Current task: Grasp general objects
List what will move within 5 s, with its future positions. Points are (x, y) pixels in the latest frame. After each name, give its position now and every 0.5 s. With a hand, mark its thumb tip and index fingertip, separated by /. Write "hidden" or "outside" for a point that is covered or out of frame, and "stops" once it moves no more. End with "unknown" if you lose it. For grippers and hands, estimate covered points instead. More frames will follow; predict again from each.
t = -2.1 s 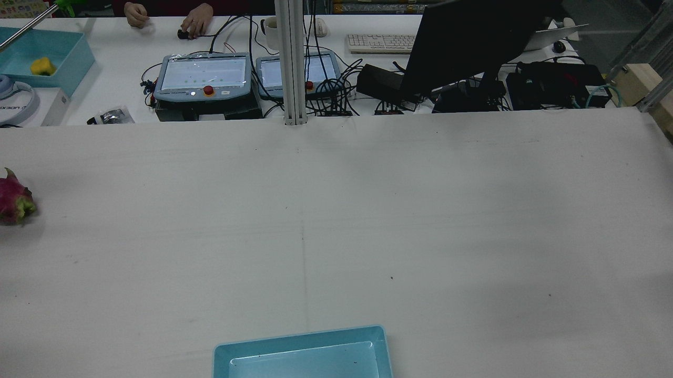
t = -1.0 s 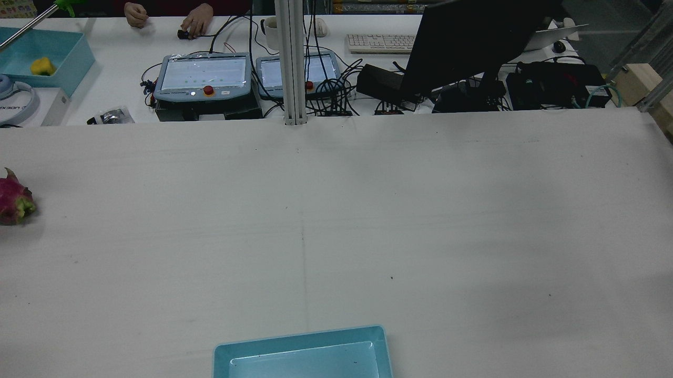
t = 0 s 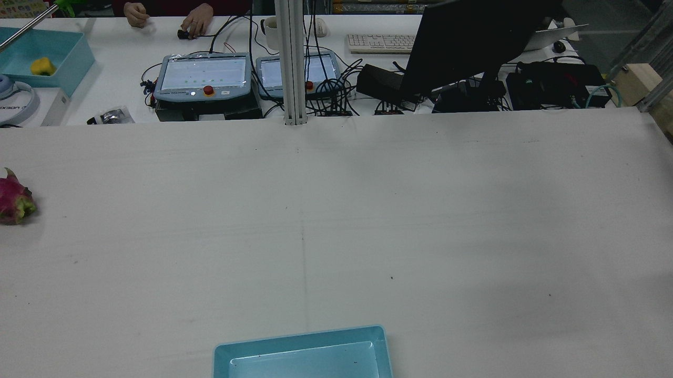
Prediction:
white and black robot hand: outside outside outside outside (8, 233)/(10, 146) (31, 231)/(30, 151) (27, 231)/(21, 152) (29, 226)/(17, 155) (31, 223)/(15, 158) (32, 223)/(17, 159) (23, 213)/(18, 165)

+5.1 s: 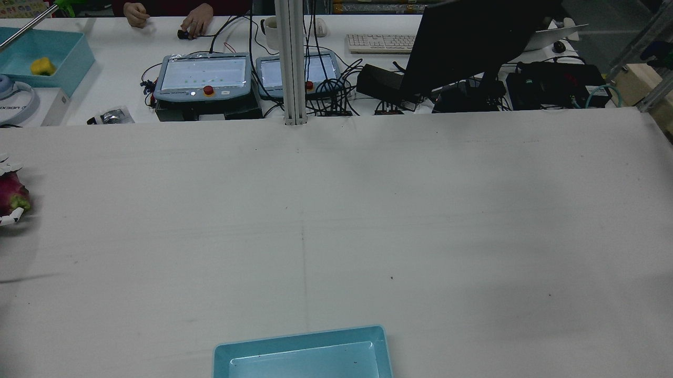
pink dragon fruit: (5, 195) (6, 195) (6, 195) (6, 195) (6, 196) (6, 196) (6, 197) (8, 199) (11, 200) (15, 200) (20, 197)
white and black robot hand: (21, 210)/(19, 167) (26, 212)/(21, 165) (32, 215)/(22, 163) (36, 220)/(24, 160) (35, 228)/(24, 156) (30, 235)/(21, 154) (32, 237)/(20, 156) (42, 234)/(26, 168) (46, 230)/(33, 186) (47, 216)/(39, 196) (40, 203)/(43, 194)

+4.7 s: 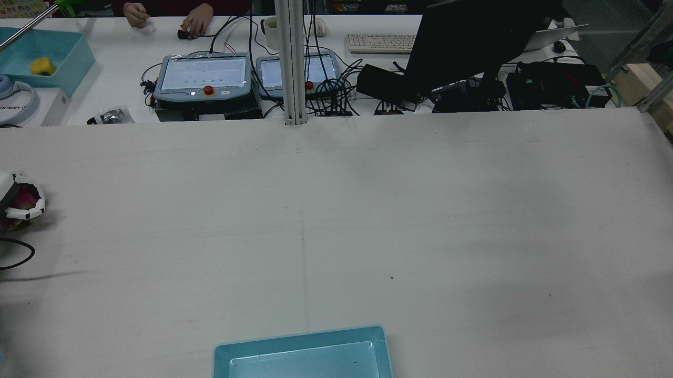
pink dragon fruit: (20, 202) (20, 194) (34, 195) (34, 180) (31, 161) (24, 162) (49, 212) (103, 277) (145, 323) (185, 353) (236, 368)
white and black robot hand: (41, 211)/(43, 200) (40, 197)/(43, 190) (50, 183)/(58, 190) (38, 160)/(52, 172) (20, 134)/(41, 150) (5, 131)/(23, 150) (32, 186)/(47, 205) (88, 257)/(107, 275) (130, 301)/(147, 323) (173, 335)/(189, 360) (234, 360)/(250, 377)

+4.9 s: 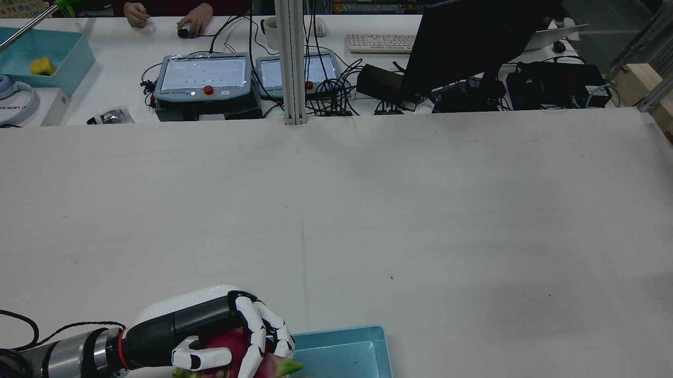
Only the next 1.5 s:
pink dragon fruit: (231, 366) (253, 374) (265, 377) hidden
white and black robot hand: (229, 357)/(244, 377) (256, 374)/(277, 377) (221, 377)/(290, 377) (215, 377)/(345, 327)

